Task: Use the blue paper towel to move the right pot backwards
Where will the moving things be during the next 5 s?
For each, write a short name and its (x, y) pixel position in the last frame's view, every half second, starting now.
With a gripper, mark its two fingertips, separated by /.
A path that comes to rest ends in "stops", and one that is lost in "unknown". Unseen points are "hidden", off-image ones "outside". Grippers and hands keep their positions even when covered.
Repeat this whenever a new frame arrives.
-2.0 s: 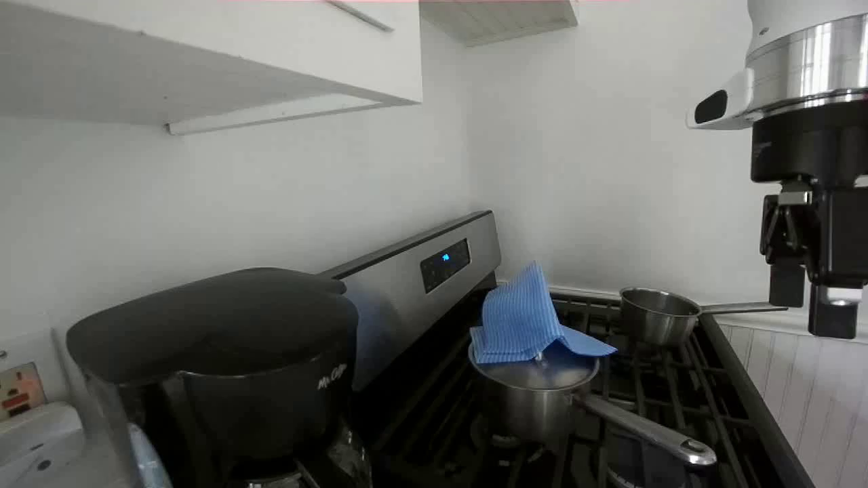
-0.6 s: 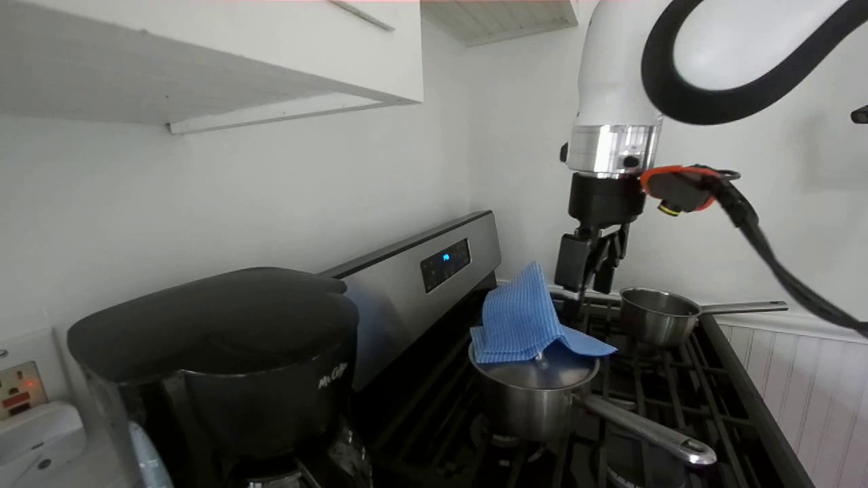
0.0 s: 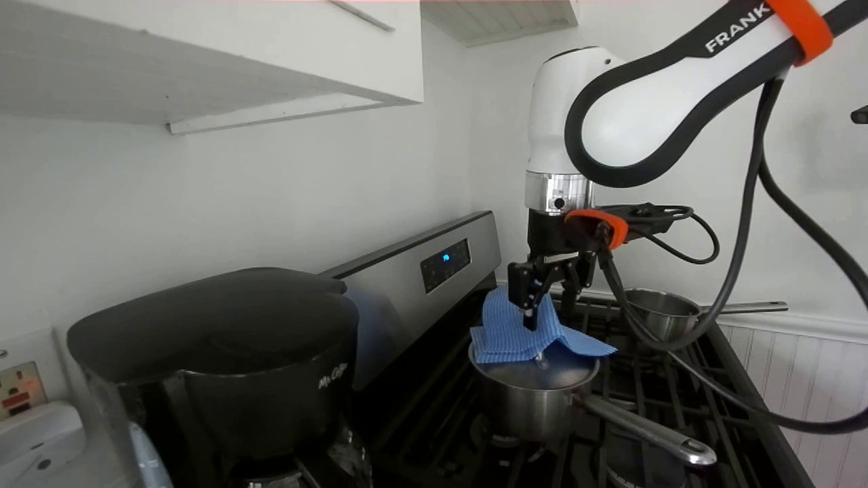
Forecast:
blue paper towel: (529, 325) (531, 318) (539, 306) (561, 282) (584, 264) (611, 270) (640, 273) (647, 285) (635, 293) (632, 300) (630, 314)
gripper: (567, 314)/(531, 327) (556, 312)/(543, 316) (554, 301)/(553, 301) (589, 262)/(588, 263) (612, 249)/(612, 250) (633, 256)/(633, 257) (664, 260)/(663, 260) (669, 272)/(669, 273) (656, 282)/(655, 282) (653, 285)/(649, 291) (654, 281)/(642, 299)

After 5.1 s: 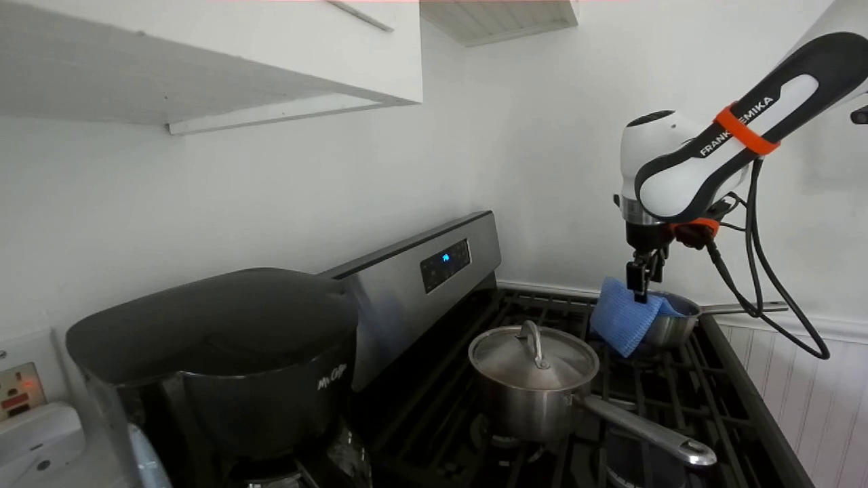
blue paper towel: (629, 316) (628, 320) (631, 320) (631, 320) (629, 318) (613, 304) (580, 287) (565, 295) (548, 301) (540, 304) (536, 308)
small steel saucepan without lid: (666, 317) (666, 317) (666, 317) (665, 317) (661, 314) (643, 297) (607, 283) (592, 292) (575, 298) (563, 301) (556, 303)
gripper: (655, 281)/(641, 300) (656, 293)/(638, 316) (651, 309)/(636, 326) (642, 322)/(637, 326) (639, 325)/(637, 326) (624, 304)/(622, 305) (584, 286)/(582, 287) (581, 297)/(579, 299) (555, 306)/(553, 307) (546, 311)/(545, 313) (544, 312)/(542, 314)

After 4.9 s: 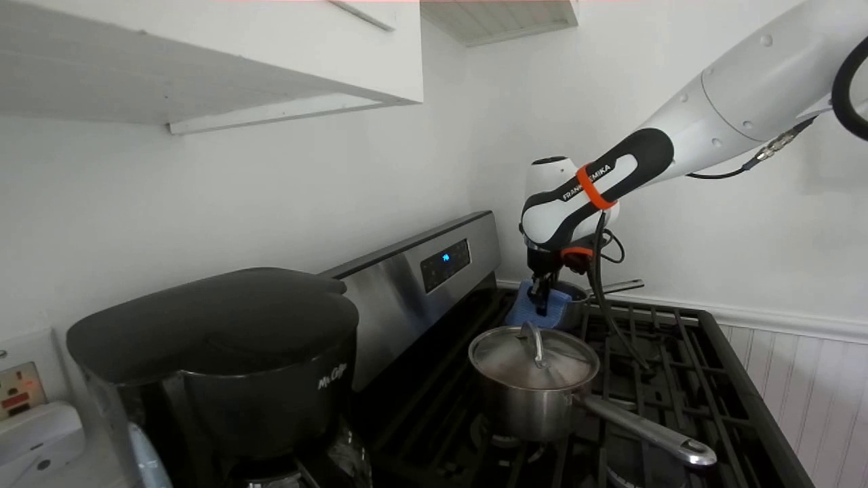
blue paper towel: (537, 309) (532, 306) (530, 304) (530, 300) (531, 297) (530, 300) (529, 303) (528, 302) (528, 301) (529, 295) (528, 275)
gripper: (544, 313)/(543, 315) (543, 305)/(538, 311) (541, 288)/(531, 303) (535, 292)/(531, 296) (534, 287)/(533, 288) (534, 290)/(533, 292) (534, 296)/(531, 300) (535, 291)/(529, 298) (534, 282)/(528, 289) (530, 277)/(530, 277) (527, 256)/(527, 257)

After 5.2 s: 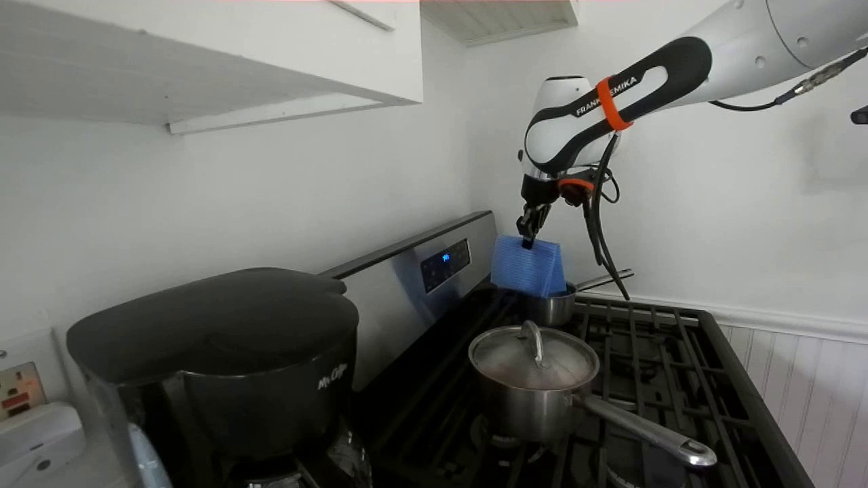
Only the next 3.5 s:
blue paper towel: (528, 267) (542, 269) (562, 291) (574, 320) (579, 336) stops
gripper: (528, 247)/(528, 248) (543, 243)/(543, 244) (562, 272)/(561, 273) (572, 298)/(572, 299) (574, 301)/(573, 314) (573, 292)/(568, 311) (570, 276)/(559, 288) (562, 232)/(541, 239)

